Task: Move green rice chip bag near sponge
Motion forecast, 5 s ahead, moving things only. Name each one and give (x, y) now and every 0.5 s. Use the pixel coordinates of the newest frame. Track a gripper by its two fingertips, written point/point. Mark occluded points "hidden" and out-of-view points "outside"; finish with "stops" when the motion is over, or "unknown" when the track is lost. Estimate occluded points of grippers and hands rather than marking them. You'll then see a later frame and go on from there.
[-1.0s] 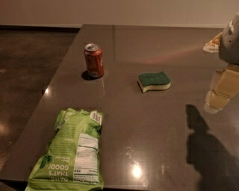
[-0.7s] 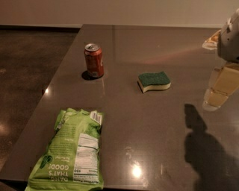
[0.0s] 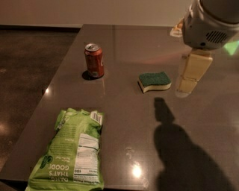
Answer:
green rice chip bag: (70, 152) (70, 152) (70, 152) (70, 152) (70, 152) (70, 152) (70, 153) (71, 153) (71, 154) (75, 159) (80, 163)
robot gripper: (171, 34)/(181, 95) (141, 33)/(158, 94) (114, 40)/(142, 99) (94, 63)/(135, 115) (77, 88)/(128, 128) (69, 99)/(122, 134) (64, 105)/(118, 137) (60, 108)/(116, 138) (57, 110)/(113, 140) (63, 118)/(104, 142) (72, 122)/(98, 140)

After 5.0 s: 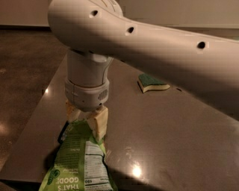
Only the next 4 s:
green rice chip bag: (80, 163) (83, 155) (89, 141) (99, 125) (114, 109) (132, 103) (146, 100) (153, 101) (155, 102)
robot gripper: (72, 122)/(98, 140) (81, 117)/(97, 131) (93, 104)/(105, 117) (108, 91)/(118, 103) (126, 82)/(136, 93) (144, 77)/(153, 89) (158, 76)/(167, 88) (165, 75)/(175, 90) (166, 73)/(176, 90)

